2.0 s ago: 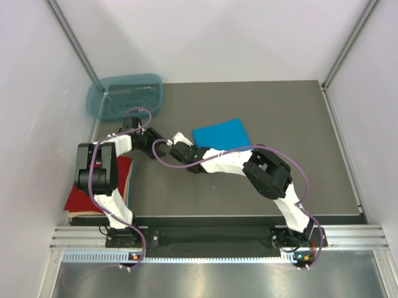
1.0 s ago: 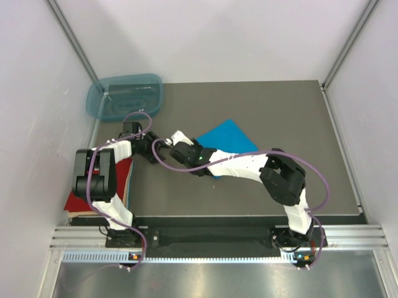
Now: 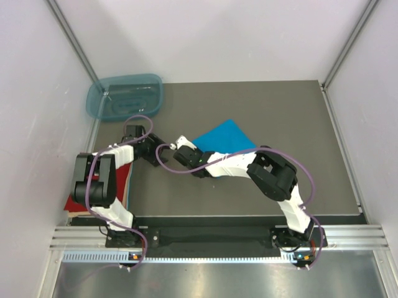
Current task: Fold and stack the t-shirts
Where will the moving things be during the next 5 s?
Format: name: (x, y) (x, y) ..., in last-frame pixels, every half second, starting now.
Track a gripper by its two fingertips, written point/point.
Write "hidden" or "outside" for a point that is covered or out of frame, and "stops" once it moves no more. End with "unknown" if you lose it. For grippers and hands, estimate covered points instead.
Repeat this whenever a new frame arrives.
blue folded t-shirt: (225, 147) (225, 147) (224, 148) (224, 149) (223, 149) (222, 149) (222, 149) (222, 149) (221, 150) (219, 151) (210, 155)
robot's left gripper: (168, 159)/(173, 148) (184, 161)/(190, 149) (194, 158)/(199, 146) (195, 158)/(199, 146) (194, 161)/(198, 149) (192, 164)/(195, 151) (196, 161)/(198, 148) (195, 161)/(196, 148) (198, 157)/(199, 146) (199, 150)/(199, 150) (189, 145)/(190, 144)
robot's right gripper: (205, 158)/(205, 158) (204, 156)/(204, 156) (204, 158)/(204, 158) (204, 162)/(204, 162) (206, 159)/(206, 159) (204, 157)/(204, 157) (204, 157)/(204, 157) (203, 158)/(203, 158) (203, 159)/(203, 159) (202, 159)/(202, 159) (204, 156)/(213, 152)

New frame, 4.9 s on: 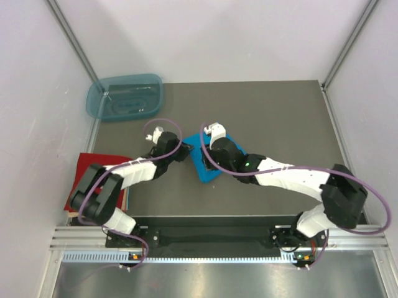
blue folded t-shirt: (213, 154) (188, 161) (163, 168) (149, 173) (147, 173) (146, 171) (141, 160) (124, 150) (122, 162) (115, 167) (105, 174)
robot's left gripper: (192, 148)/(192, 147) (165, 153)/(166, 153) (137, 161)/(137, 160) (125, 166)/(126, 165) (126, 167)/(127, 166) (127, 167)/(128, 166) (123, 152)/(124, 151) (105, 145)/(106, 144) (102, 164)/(103, 163) (97, 159)/(98, 158) (72, 181)/(73, 180)
robot's right gripper: (203, 159)/(212, 155) (213, 158)/(221, 157) (194, 163)/(201, 163) (174, 162)/(185, 167) (167, 166)/(175, 173) (170, 171)/(170, 171) (166, 165)/(166, 165) (145, 143)/(145, 143) (136, 148)/(136, 148) (130, 150)/(130, 150) (121, 157)/(121, 157)

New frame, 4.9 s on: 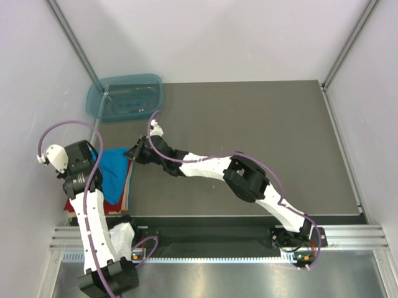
blue folded t-shirt: (107, 174) (101, 174) (97, 175) (98, 180) stops
robot's left gripper: (78, 179)/(79, 177) (66, 184)/(67, 183) (69, 185)/(70, 184) (70, 192)/(73, 186) (62, 183)/(66, 175) (80, 185)/(84, 177) (82, 175)/(86, 167) (99, 206)/(101, 197) (97, 184)/(99, 175) (110, 170)/(115, 161) (124, 159)/(129, 151)
robot's right gripper: (124, 155)/(124, 155) (119, 154)/(119, 154) (124, 159)/(124, 159) (126, 161)/(126, 161) (124, 160)/(128, 161) (132, 171)/(139, 172) (141, 177)/(147, 177) (162, 172)/(168, 173) (163, 165)/(169, 166) (182, 161)/(189, 162) (190, 155)/(197, 157)

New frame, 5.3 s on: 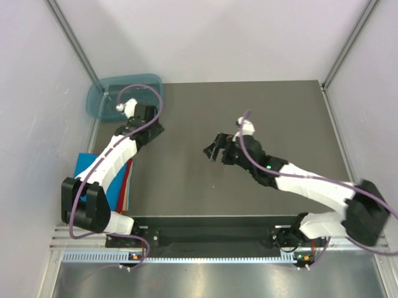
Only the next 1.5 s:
robot's left gripper: (151, 135)/(160, 129) (188, 143)/(206, 143) (187, 140)/(204, 144) (184, 138)/(201, 142)
robot's right gripper: (205, 149)/(222, 151) (241, 145)/(262, 149) (243, 148)/(265, 151) (243, 148)/(265, 151)

